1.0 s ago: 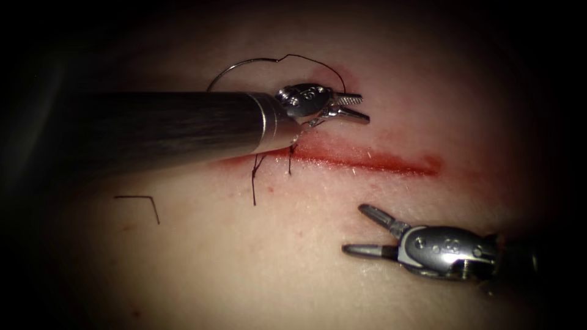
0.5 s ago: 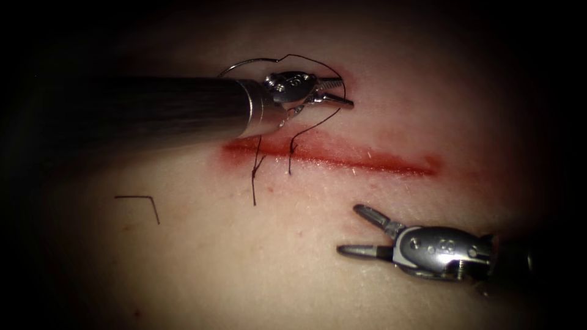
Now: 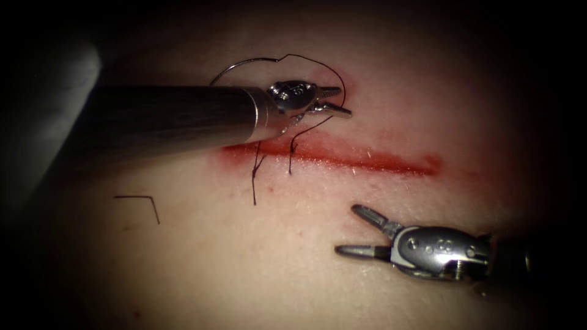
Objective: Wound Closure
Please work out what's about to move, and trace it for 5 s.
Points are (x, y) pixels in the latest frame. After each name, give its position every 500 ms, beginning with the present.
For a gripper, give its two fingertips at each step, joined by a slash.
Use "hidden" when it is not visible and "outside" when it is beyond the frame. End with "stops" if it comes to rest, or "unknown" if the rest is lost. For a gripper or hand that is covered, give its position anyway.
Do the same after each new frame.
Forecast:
curved needle with black suture thread: (280, 87) (283, 89) (270, 89) (259, 90) (258, 91) (257, 91) (257, 91) (256, 91) (254, 90) (256, 94) (259, 94)
left gripper: (340, 91)/(351, 114) (349, 98)/(349, 104) (325, 94)/(325, 100) (305, 91)/(305, 97) (303, 89)/(303, 96) (301, 89)/(301, 95) (301, 90)/(301, 98) (297, 90)/(297, 97) (293, 89)/(293, 96) (294, 94)/(295, 102) (297, 93)/(298, 100)
right gripper: (352, 207)/(335, 249) (352, 205)/(335, 247) (317, 153)/(297, 193) (283, 111)/(260, 148) (278, 111)/(254, 146) (285, 111)/(262, 146) (273, 107)/(250, 140) (287, 111)/(266, 144) (302, 115)/(283, 148) (271, 109)/(249, 138) (258, 109)/(235, 135)

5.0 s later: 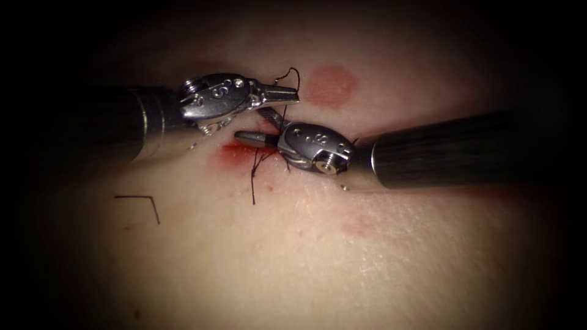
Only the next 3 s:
curved needle with black suture thread: (259, 94) (218, 108) (178, 122) (138, 136) (160, 240) (165, 261) (165, 261)
left gripper: (297, 93)/(298, 100) (230, 105)/(231, 112) (163, 118)/(164, 124) (96, 131)/(97, 137) outside (194, 96)/(207, 183) (204, 135)/(207, 194)
right gripper: (258, 109)/(235, 135) (302, 129)/(282, 156) (346, 148)/(328, 178) (390, 168)/(375, 199) (384, 178)/(370, 211) (373, 164)/(360, 199) (360, 159)/(353, 201)

